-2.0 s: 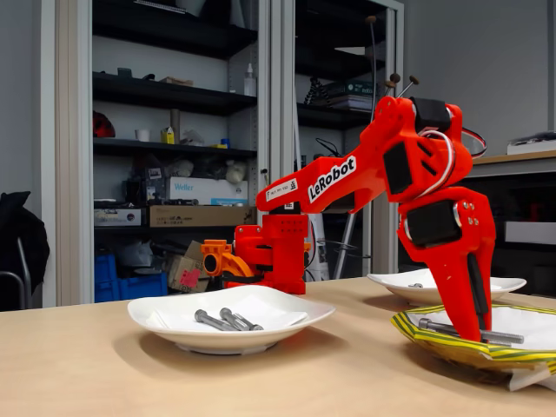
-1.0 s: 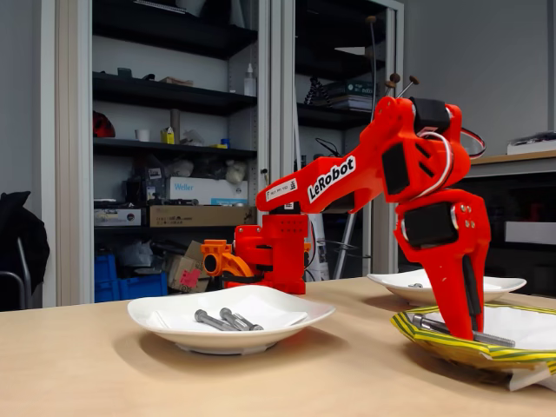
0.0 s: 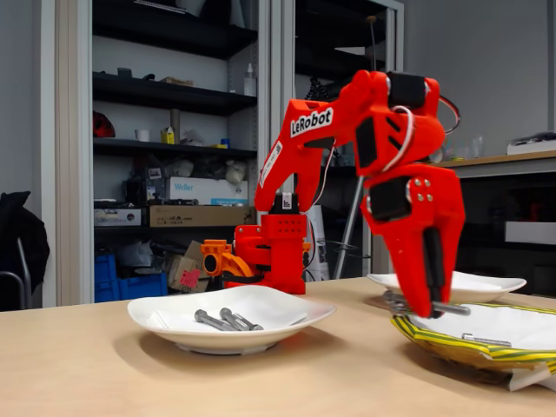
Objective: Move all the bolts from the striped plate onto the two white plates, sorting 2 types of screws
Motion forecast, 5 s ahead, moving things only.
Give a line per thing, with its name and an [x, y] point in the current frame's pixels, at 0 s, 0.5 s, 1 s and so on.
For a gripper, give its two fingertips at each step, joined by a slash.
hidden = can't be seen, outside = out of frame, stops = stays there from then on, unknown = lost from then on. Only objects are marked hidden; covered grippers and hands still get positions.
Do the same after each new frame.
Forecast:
long steel bolt: [426, 304] [430, 311] [446, 322] [502, 334] [466, 315] [332, 281] [235, 314] stops
short steel bolt: [414, 311] [411, 317] [423, 324] hidden hidden hidden hidden hidden hidden hidden [487, 334]
gripper: [437, 319]/[437, 319] [439, 325]/[439, 325] [464, 337]/[464, 337] [516, 347]/[516, 347] [470, 326]/[470, 326] [326, 260]/[326, 260] [285, 286]/[274, 286] [479, 290]/[473, 289] [488, 343]/[482, 343] [494, 364]/[488, 365] [484, 353]/[484, 353]

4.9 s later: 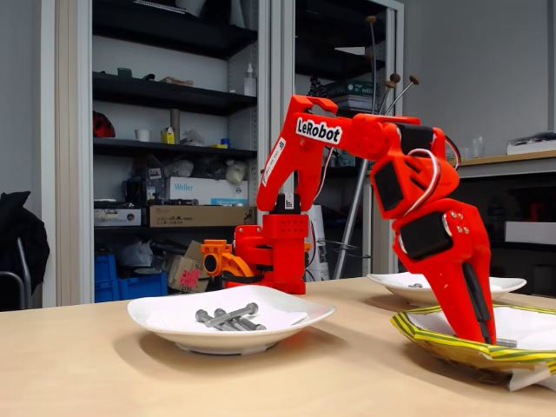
short steel bolt: [490, 341] [475, 304] [462, 271] [443, 284] [431, 287] stops
short steel bolt: [488, 341] [488, 341] [488, 341] [488, 341] [488, 341] [488, 341] [486, 341] [486, 341] [461, 324] [456, 239] [464, 260]
gripper: [485, 357]/[485, 357] [486, 311]/[486, 311] [466, 277]/[466, 277] [463, 274]/[455, 277] [484, 276]/[479, 275] [492, 330]/[490, 328] [486, 345]/[483, 345] [491, 363]/[490, 363] [473, 335]/[473, 335] [471, 246]/[471, 246] [473, 264]/[473, 264]

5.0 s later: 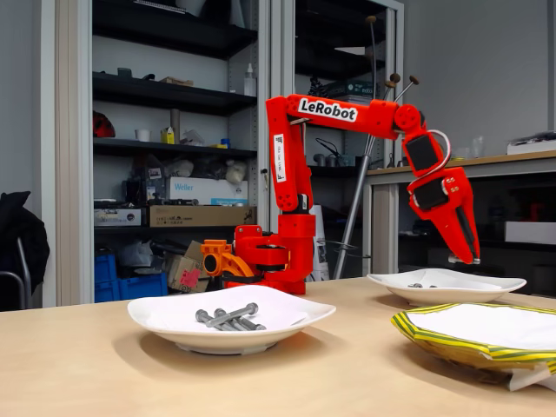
short steel bolt: [464, 260] [461, 286] [440, 286] stops
gripper: [473, 264]/[473, 264] [462, 269]/[459, 271] [477, 258]/[477, 258] [450, 235]/[450, 235] [398, 258]/[398, 258] [359, 297]/[359, 297] [335, 309]/[335, 309] stops

